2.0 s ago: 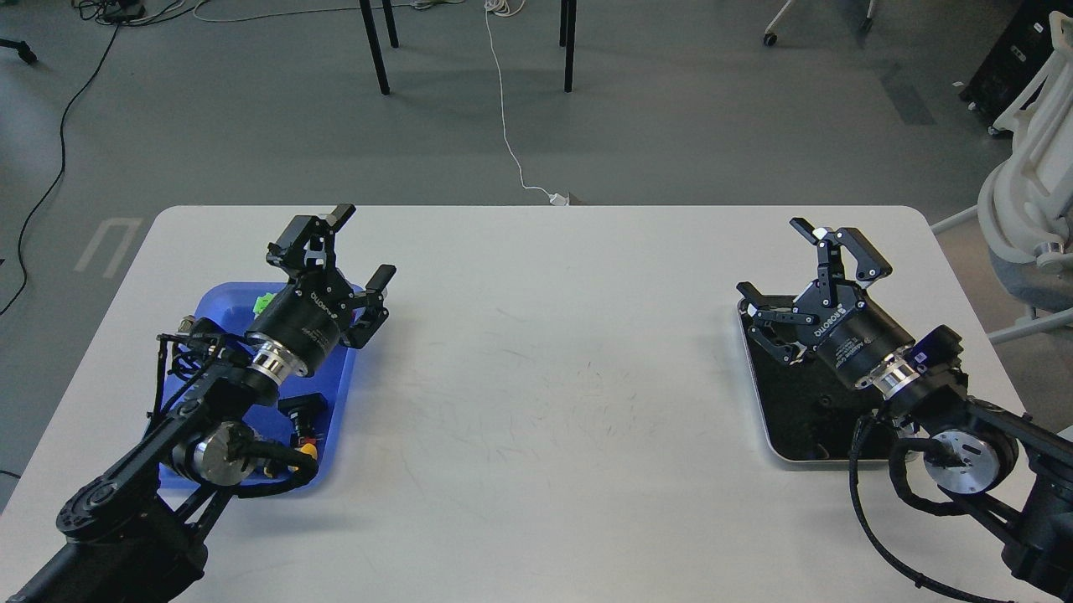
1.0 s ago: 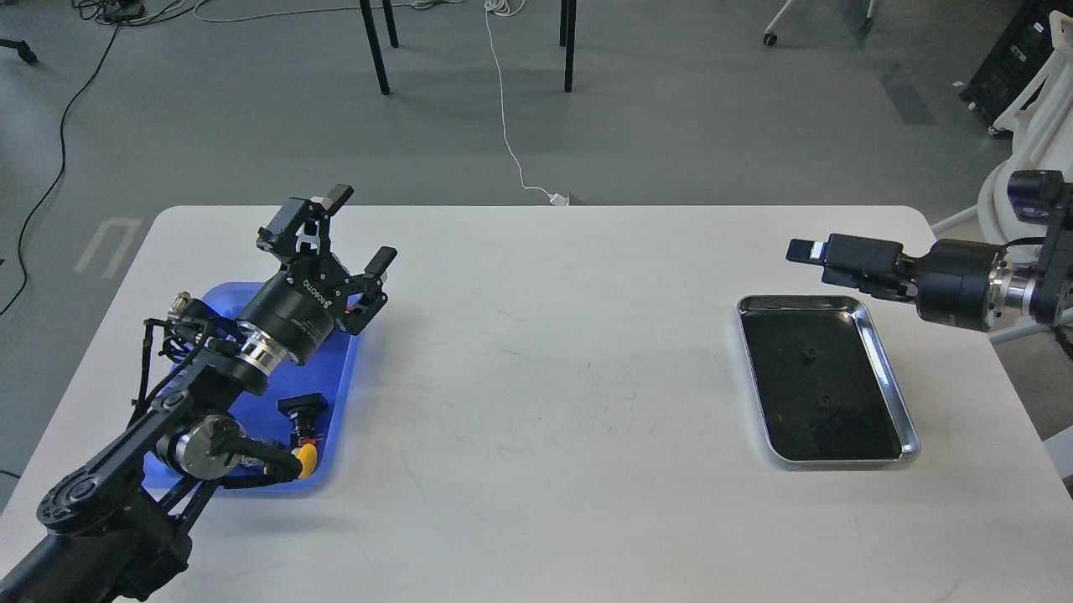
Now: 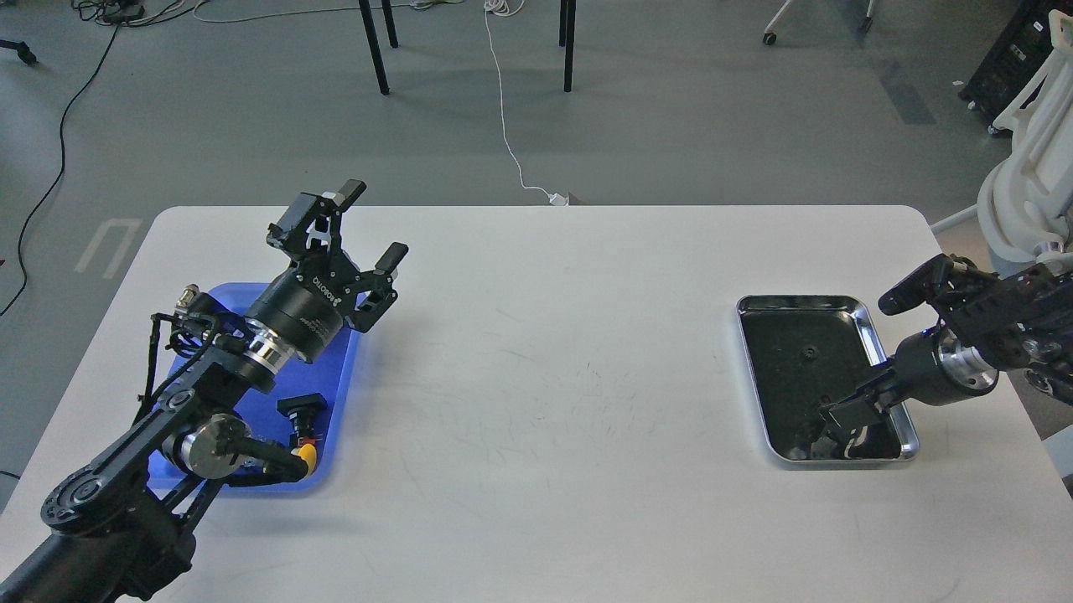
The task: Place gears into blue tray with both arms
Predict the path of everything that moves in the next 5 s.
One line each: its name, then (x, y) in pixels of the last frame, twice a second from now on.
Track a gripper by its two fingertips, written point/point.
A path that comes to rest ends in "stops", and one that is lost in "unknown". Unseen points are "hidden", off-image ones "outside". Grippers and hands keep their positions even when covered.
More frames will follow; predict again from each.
small black gear: (823, 400) hidden hidden (815, 405) (813, 393) (809, 363) (686, 354) (583, 375) (551, 409) (547, 396) (550, 392)
robot's right gripper: (827, 417)/(866, 386) (812, 418)/(845, 391) (810, 415)/(833, 395) (809, 411)/(821, 400) (812, 407)/(824, 397) (811, 375)/(823, 365) (673, 348)/(683, 337) (567, 389)/(577, 377) (546, 417)/(556, 404) (544, 403)/(554, 391) (542, 407)/(562, 383)

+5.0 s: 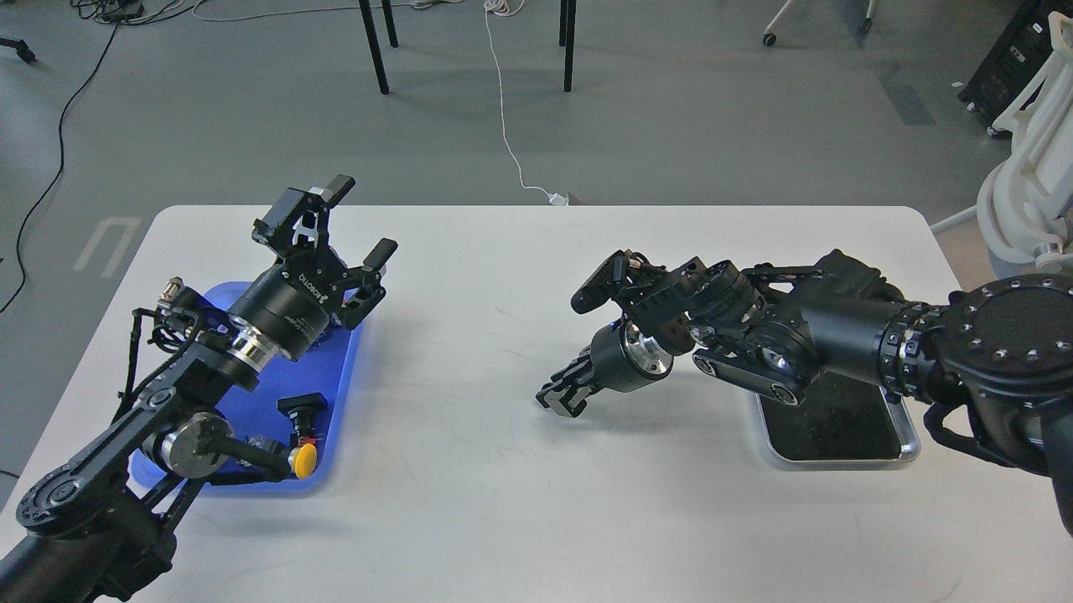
small black gear: (550, 392) (550, 392) (550, 392) (550, 392) hidden (550, 392) (550, 392) (537, 381) (416, 365) (276, 349) (242, 361)
robot's left gripper: (347, 178)/(391, 236) (346, 174)/(390, 233) (393, 182)/(415, 237) (605, 316)/(566, 299) (606, 398)/(578, 344) (593, 411)/(573, 369) (567, 400)/(559, 385) (558, 391)/(554, 383) (425, 297)/(419, 290) (292, 335)/(284, 331) (261, 354)/(252, 349)
robot's right gripper: (543, 407)/(563, 384) (559, 390)/(594, 350) (652, 260)/(688, 282) (778, 184)/(739, 247) (860, 242)/(815, 300) (871, 232)/(823, 290) stops

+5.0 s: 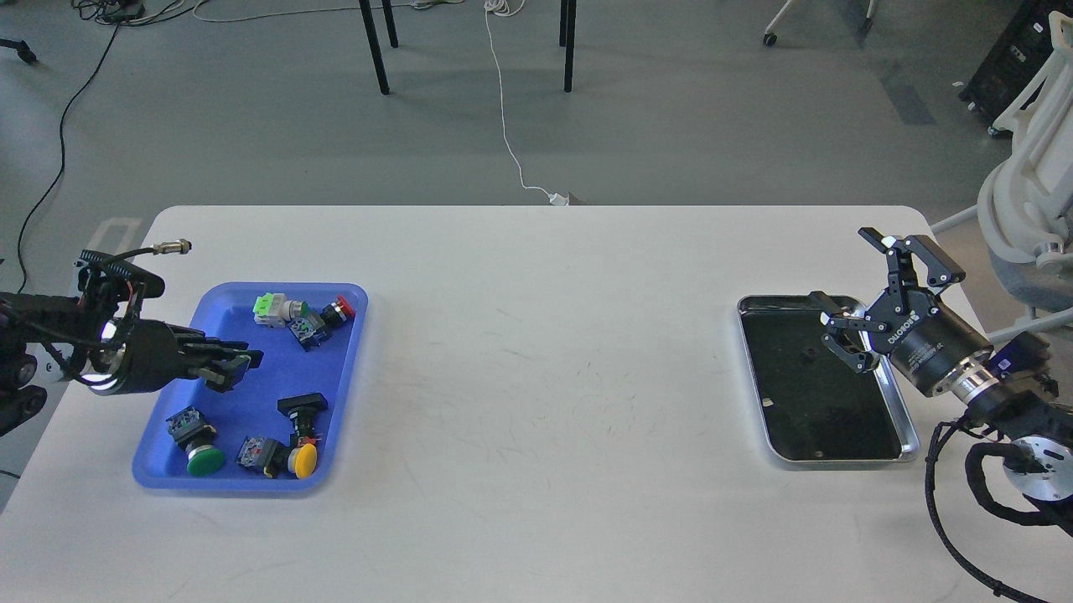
small black gear: (241, 362) (225, 368) (230, 383) (230, 384) hidden hidden hidden hidden hidden hidden hidden
robot's left gripper: (261, 354)/(251, 349) (247, 361)/(229, 353) (254, 351)/(207, 330) (348, 80)/(349, 133) (363, 127)/(397, 189) (363, 133)/(395, 193) (350, 134)/(385, 194) stops
robot's right gripper: (865, 230)/(817, 289) (865, 233)/(817, 291) (860, 233)/(813, 292) (862, 229)/(814, 287) (859, 214)/(852, 271) (817, 304)/(871, 294) (808, 343)/(847, 320) (797, 359)/(831, 339) (794, 357)/(822, 340) (798, 363)/(820, 350) (805, 359)/(815, 353)

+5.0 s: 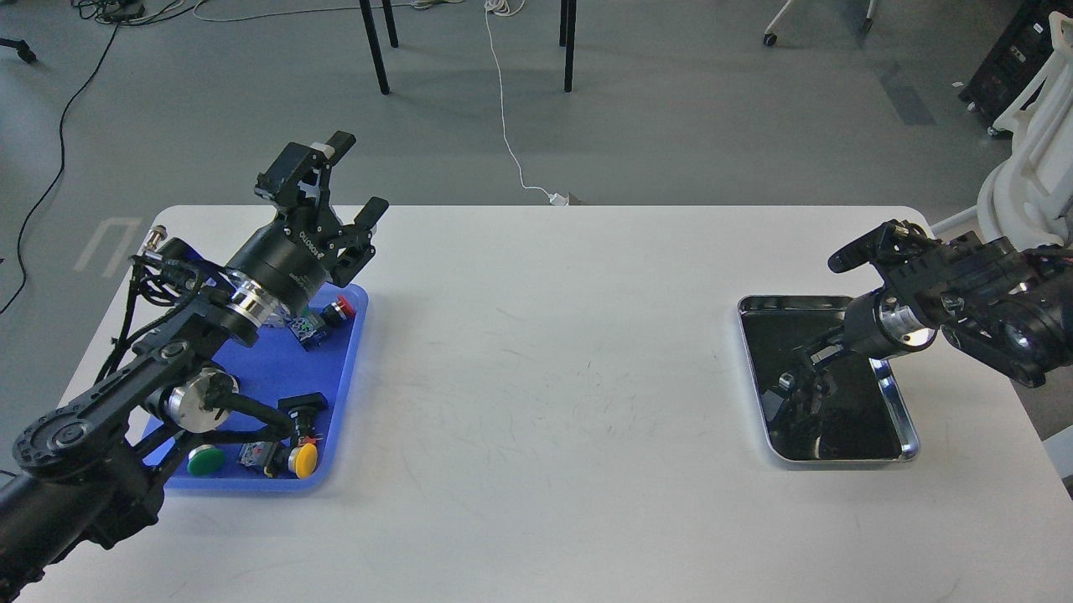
small black gear: (805, 353) (808, 330) (660, 297) (543, 357) (547, 386) (550, 390) hidden (553, 390) stops
robot's left gripper: (345, 134)/(381, 195) (345, 132)/(381, 193) (345, 129)/(381, 190) (336, 122)/(374, 184) (328, 124)/(366, 185) (325, 128)/(364, 189) (324, 129)/(363, 190) (360, 142)/(387, 201) (573, 319)/(532, 290) (571, 405)/(549, 350) (568, 405)/(553, 366)
robot's right gripper: (805, 359)/(815, 354) (805, 334)/(814, 329) (654, 304)/(662, 299) (542, 363)/(549, 356) (547, 393)/(554, 386) (547, 400)/(562, 385) (527, 395)/(564, 361) (671, 210)/(695, 246) (835, 247)/(787, 304) (864, 259)/(815, 315) (862, 259)/(813, 315)

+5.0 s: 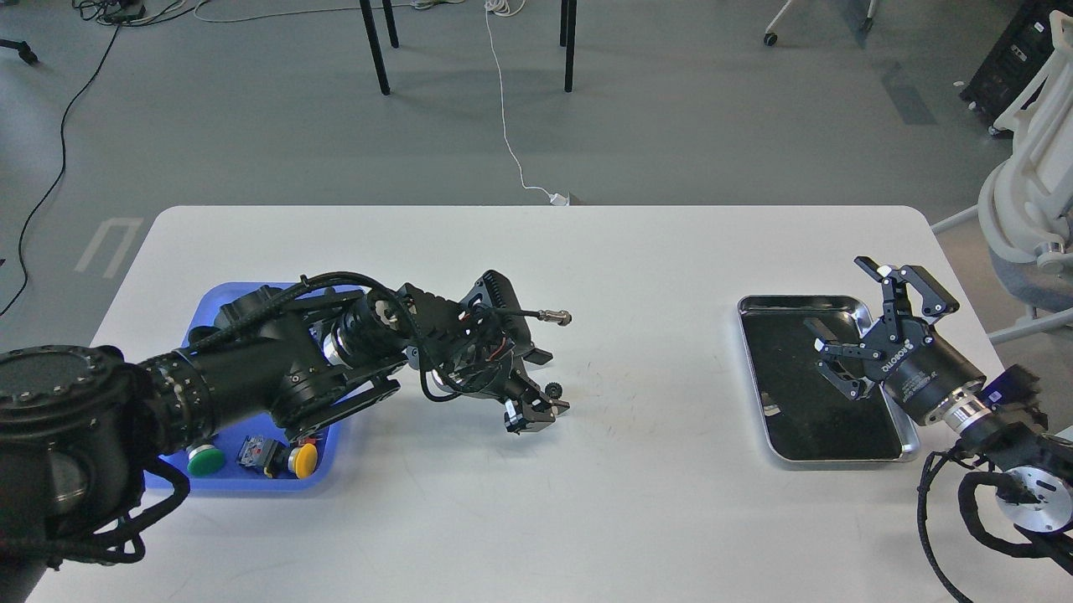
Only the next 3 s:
small black gear: (553, 390) (491, 361) (406, 321) (312, 299) (278, 320) (252, 338) (231, 358)
robot's left gripper: (569, 405)/(553, 366) (564, 398)/(559, 386) (538, 357)/(535, 348) (318, 295)/(312, 289) (266, 313)/(258, 308) (242, 338)/(232, 333) (258, 350)/(214, 325)

